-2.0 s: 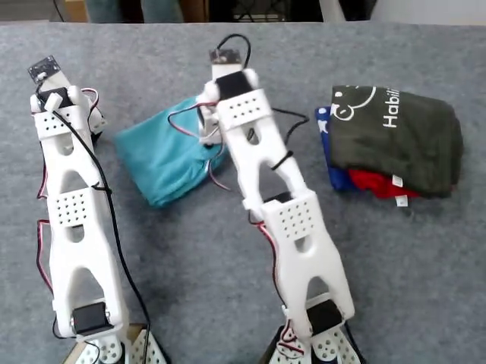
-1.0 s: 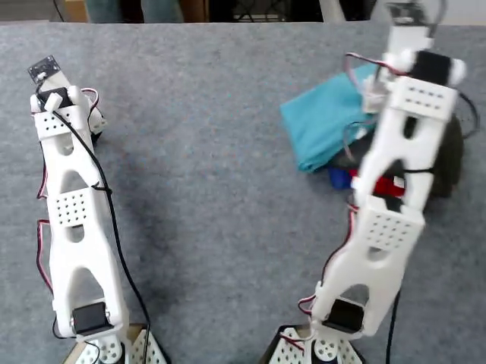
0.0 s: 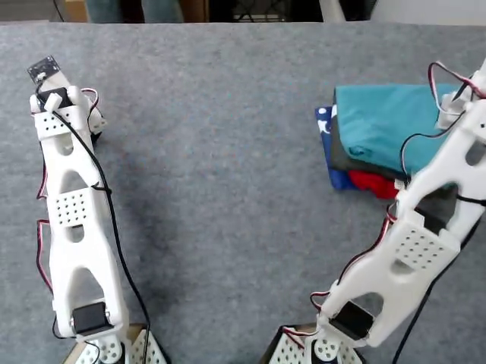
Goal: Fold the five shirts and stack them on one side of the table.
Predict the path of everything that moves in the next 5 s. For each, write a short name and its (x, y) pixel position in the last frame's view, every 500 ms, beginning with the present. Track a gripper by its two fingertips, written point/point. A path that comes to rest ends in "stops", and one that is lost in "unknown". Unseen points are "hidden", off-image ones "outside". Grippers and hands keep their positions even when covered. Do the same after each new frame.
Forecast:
white printed T-shirt: hidden hidden hidden hidden hidden (118, 177) (190, 204) (190, 204) (189, 203) (214, 184) (240, 165)
left gripper: (93, 149)/(85, 151) outside outside outside outside (192, 191)/(182, 202) (169, 222)/(139, 255) (98, 214)/(91, 224) (79, 241)/(75, 245) (127, 221)/(123, 226) (189, 196)/(185, 203)
right gripper: (448, 132)/(461, 139) (441, 123)/(458, 131) (423, 125)/(442, 130) (403, 136)/(422, 139) (400, 135)/(420, 138) (377, 127)/(397, 129) (296, 127)/(316, 124) (195, 154)/(212, 145) (175, 166)/(181, 162) (242, 149)/(248, 146) (301, 137)/(307, 136)

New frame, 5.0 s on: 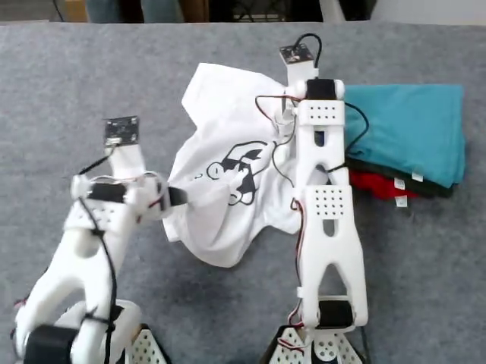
white printed T-shirt: (240, 165) (241, 165) (205, 163) (190, 160) (182, 164) (186, 179) (189, 193) (191, 202) (191, 202) (186, 210) (189, 208)
left gripper: (189, 196)/(185, 203) (232, 185)/(229, 191) (116, 147)/(113, 154) (92, 146)/(88, 151) (74, 147)/(71, 152) (66, 153)/(63, 158) (58, 159)/(55, 163) (65, 165)/(49, 171) (114, 202)/(86, 224) (87, 253)/(79, 256) (76, 235)/(64, 240)
right gripper: (301, 137)/(307, 136) (297, 140)/(303, 138) (293, 127)/(299, 125) (268, 159)/(281, 152) (257, 188)/(273, 177) (266, 211)/(281, 201) (275, 234)/(289, 224) (278, 227)/(298, 216) (250, 143)/(272, 134) (224, 128)/(232, 125) (250, 128)/(257, 126)

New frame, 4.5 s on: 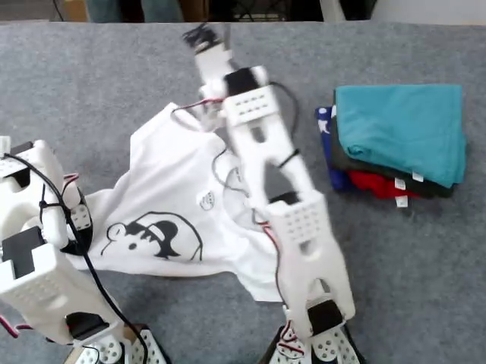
white printed T-shirt: (186, 210) (189, 208) (192, 207) (193, 207) (189, 211) (184, 215) (181, 216) (181, 216) (181, 216) (180, 214) (174, 205)
left gripper: (87, 253)/(79, 256) (76, 235)/(64, 240) (66, 216)/(50, 223) (67, 217)/(51, 224) (85, 247)/(75, 250) (100, 266)/(84, 265) (93, 247)/(62, 252) (77, 209)/(45, 225) (81, 188)/(57, 201) (73, 188)/(66, 191) (53, 169)/(47, 172)
right gripper: (224, 128)/(232, 125) (250, 128)/(257, 126) (277, 129)/(283, 127) (292, 126)/(300, 124) (291, 119)/(304, 116) (291, 111)/(307, 109) (273, 108)/(289, 104) (245, 109)/(259, 103) (245, 112)/(258, 106) (241, 109)/(249, 105) (217, 100)/(226, 94)

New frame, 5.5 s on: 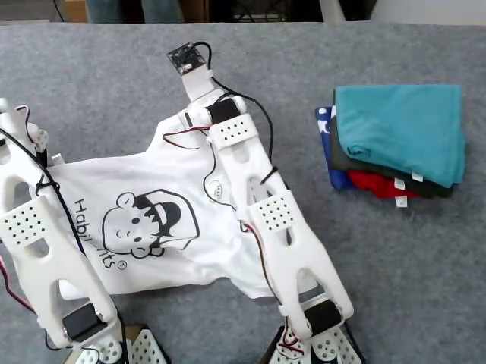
white printed T-shirt: (172, 204) (172, 204) (172, 204) (173, 205) (174, 211) (174, 212) (174, 212) (174, 212) (174, 212) (174, 212) (184, 178)
left gripper: (46, 171)/(40, 174) (46, 171)/(40, 174) (46, 171)/(40, 174) (47, 171)/(41, 174) (47, 171)/(41, 174) (47, 171)/(41, 174) (47, 171)/(41, 174) (47, 171)/(41, 174) (47, 171)/(41, 174) (47, 171)/(41, 174) (43, 125)/(38, 129)
right gripper: (197, 113)/(212, 103) (204, 113)/(219, 104) (218, 133)/(232, 126) (232, 157)/(245, 151) (241, 177)/(252, 172) (228, 144)/(243, 138) (215, 141)/(228, 134) (214, 143)/(223, 138) (216, 142)/(223, 138) (214, 142)/(221, 138) (217, 48)/(224, 46)

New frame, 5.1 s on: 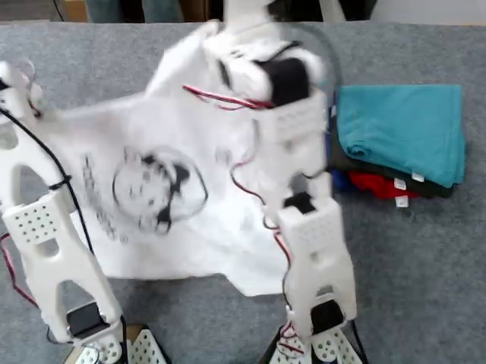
white printed T-shirt: (186, 170) (171, 68) (194, 149) (185, 149) (181, 150) (191, 177) (191, 191) (186, 196) stops
left gripper: (43, 113)/(37, 118) outside (1, 136)/(0, 147) (39, 108)/(37, 115) (67, 91)/(63, 97) (80, 152)/(74, 157) (97, 209)/(91, 213) (92, 234)/(86, 238) (92, 239)/(86, 243) stops
right gripper: (218, 25)/(226, 23) (292, 0)/(311, 0) (302, 0)/(323, 0) (251, 3)/(264, 1) (222, 6)/(232, 4) (247, 67)/(254, 64) (279, 120)/(286, 117) (292, 167)/(299, 162) (273, 184)/(284, 178) (251, 181)/(263, 176) (237, 182)/(249, 178)

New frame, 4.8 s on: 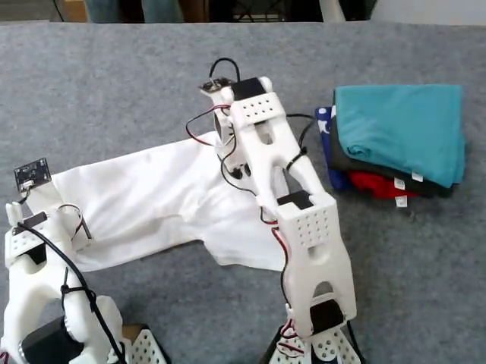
white printed T-shirt: (185, 198) (185, 198) (185, 198) (185, 198) (185, 198) (185, 198) (185, 199) (186, 193) (186, 176) (187, 159) (224, 173)
left gripper: (92, 240)/(86, 243) (92, 240)/(86, 243) (92, 240)/(86, 243) (92, 240)/(86, 243) (92, 240)/(86, 243) (92, 240)/(86, 243) (92, 240)/(86, 243) (83, 219)/(78, 223) (60, 167)/(59, 174) (38, 114)/(40, 124) (8, 181)/(10, 191)
right gripper: (238, 179)/(251, 175) (237, 187)/(248, 182) (236, 186)/(246, 182) (236, 189)/(245, 185) (236, 191)/(245, 187) (243, 189)/(251, 185) (256, 198)/(264, 194) (271, 183)/(279, 179) (292, 107)/(302, 104) (314, 32)/(325, 29) (410, 12)/(426, 9)

